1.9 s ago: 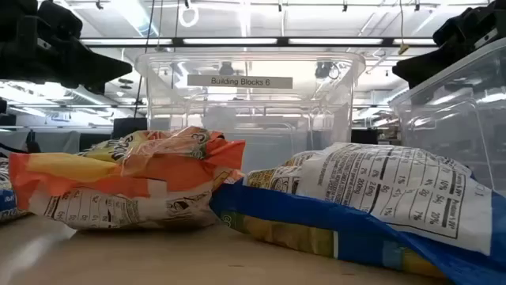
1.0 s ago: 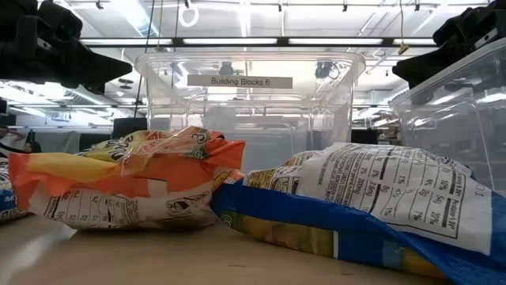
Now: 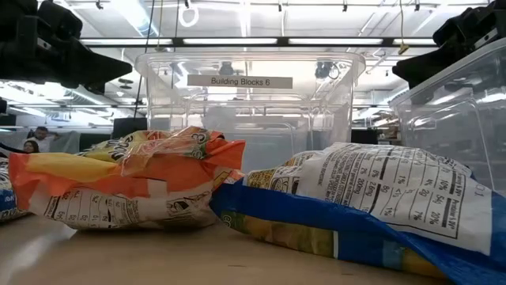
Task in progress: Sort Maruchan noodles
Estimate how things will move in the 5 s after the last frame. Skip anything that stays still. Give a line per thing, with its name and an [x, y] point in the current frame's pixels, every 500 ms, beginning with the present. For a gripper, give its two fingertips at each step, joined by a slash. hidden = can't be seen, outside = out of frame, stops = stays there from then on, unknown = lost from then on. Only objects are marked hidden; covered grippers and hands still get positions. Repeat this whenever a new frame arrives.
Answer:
blue ramen packet: [378, 212] [378, 212] [378, 212] [378, 212] [378, 212] [378, 212] [378, 212] [378, 212] [376, 210] [373, 207] [276, 78]
orange ramen packet: [128, 180] [128, 180] [128, 180] [128, 180] [128, 180] [128, 180] [128, 180] [128, 180] [124, 179] [117, 179] [127, 180]
robot's left gripper: [130, 70]/[129, 68] [130, 69]/[129, 68] [131, 62]/[130, 61] [125, 53]/[123, 50] [111, 16]/[108, 13] [110, 6]/[107, 3] [114, 8]/[112, 5] [106, 8]/[103, 5] [98, 1]/outside [98, 2]/outside outside
robot's right gripper: [396, 67]/[392, 71] [396, 65]/[392, 69] [403, 0]/[399, 6] outside outside outside [472, 111]/[504, 155] [419, 138]/[446, 168] [407, 184]/[430, 212] [417, 191]/[417, 192] outside

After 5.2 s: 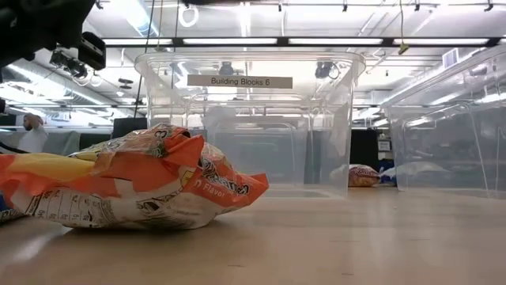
blue ramen packet: [212, 1] [250, 12] [271, 71] [241, 94] [226, 94] [231, 91] [234, 89] [235, 86] [223, 95] [204, 110] [190, 123]
clear plastic bin with label: [250, 123] [250, 123] [250, 123] [250, 123] [250, 123] [250, 123] [250, 123] [250, 123] [250, 123] [245, 124] [230, 126]
robot's left gripper: outside outside outside [118, 8]/[115, 6] [169, 24]/[161, 11] [223, 46]/[214, 35] [226, 64]/[215, 55] [220, 64]/[218, 63] [206, 47]/[206, 47] [201, 89]/[200, 89] [188, 96]/[187, 96]
robot's right gripper: outside outside [274, 37]/[274, 37] [231, 46]/[231, 46] [222, 54]/[222, 54] [233, 44]/[233, 44] [233, 45]/[233, 45] [228, 42]/[232, 44] outside outside/[278, 8] [284, 7]/[294, 7]

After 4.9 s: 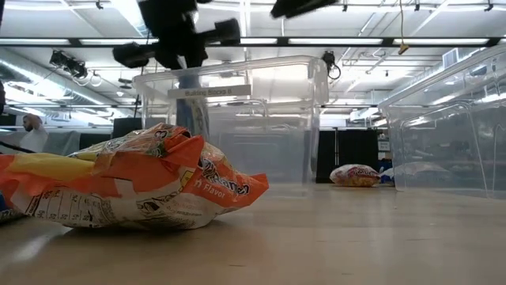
blue ramen packet: [192, 120] [183, 133] [183, 138] [179, 141] [169, 142] [165, 142] stops
blue ramen packet: [5, 190] [5, 190] [5, 190] [5, 190] [5, 190] [5, 190] [5, 190] [5, 190] [5, 190] [5, 190] [7, 179]
clear plastic bin with label: [231, 127] [226, 125] [226, 125] [226, 125] [219, 126] [211, 127] stops
robot's left gripper: [191, 98]/[191, 98] [186, 103]/[185, 103] [186, 111]/[185, 111] [183, 111]/[170, 113] [170, 109]/[157, 110] [178, 76]/[164, 77] outside outside outside outside outside
robot's right gripper: [276, 15]/[289, 15] [301, 16]/[295, 28] [301, 58]/[292, 68] [304, 67]/[297, 77] [304, 67]/[297, 77] [284, 59]/[280, 69] [278, 31]/[276, 41] outside outside outside outside

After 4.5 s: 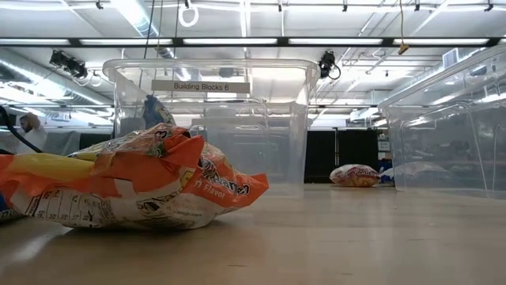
blue ramen packet: [5, 190] [7, 179] [10, 169] [66, 76] [206, 12] [243, 58] [247, 100] [215, 131] [193, 137] [203, 137] [220, 136]
robot's left gripper: outside outside outside outside outside [229, 40]/[231, 39] [238, 80]/[240, 79] [210, 110]/[214, 108] [178, 120]/[185, 119] [176, 121]/[183, 119] [216, 105]/[218, 104]

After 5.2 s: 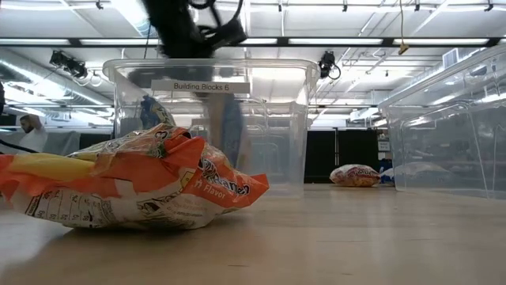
blue ramen packet: [162, 142] [162, 142] [163, 142] [166, 143] [175, 144] [183, 144] stops
blue ramen packet: [227, 136] [221, 142] [214, 147] [223, 139] [254, 112] [283, 98] [307, 139] [307, 142] [308, 146] stops
clear plastic bin with label: [211, 127] [212, 127] [213, 127] [218, 127] [231, 128] [241, 128] [244, 128] stops
robot's left gripper: [208, 110]/[209, 110] [176, 124]/[190, 121] [189, 119]/[204, 113] [205, 121]/[207, 120] [231, 80]/[232, 80] [282, 61]/[282, 61] [312, 98]/[312, 98] [297, 111]/[306, 104] [252, 22]/[262, 8] outside outside
robot's right gripper: outside outside outside outside outside [403, 17]/[385, 31] [382, 49]/[367, 59] [377, 49]/[363, 59] [382, 50]/[368, 60] outside outside

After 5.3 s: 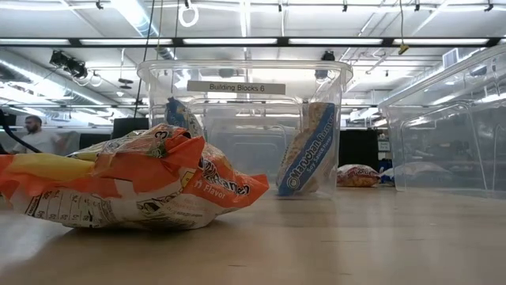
blue ramen packet: [187, 145] [187, 145] [187, 145] [187, 145] [187, 145] [187, 145] [186, 145] [186, 145] [186, 147] [180, 147] [172, 146]
blue ramen packet: [308, 150] [308, 150] [308, 150] [308, 150] [308, 150] [308, 150] [308, 150] [307, 150] [302, 151] [293, 151] [284, 150]
blue ramen packet: hidden hidden hidden hidden hidden hidden [263, 60] [234, 110] [221, 132] [211, 133] [202, 131]
clear plastic bin with label: [245, 128] [245, 128] [245, 128] [245, 128] [245, 128] [245, 128] [245, 128] [244, 129] [239, 130] [229, 130] [219, 130]
robot's left gripper: outside outside outside outside outside outside [276, 39]/[276, 39] [245, 82]/[245, 82] [238, 95]/[237, 94] [220, 106]/[219, 106] [202, 111]/[201, 111]
robot's right gripper: outside outside outside outside outside outside outside outside/[362, 18] [353, 13]/[357, 31] [355, 18]/[359, 35] [357, 20]/[360, 36]

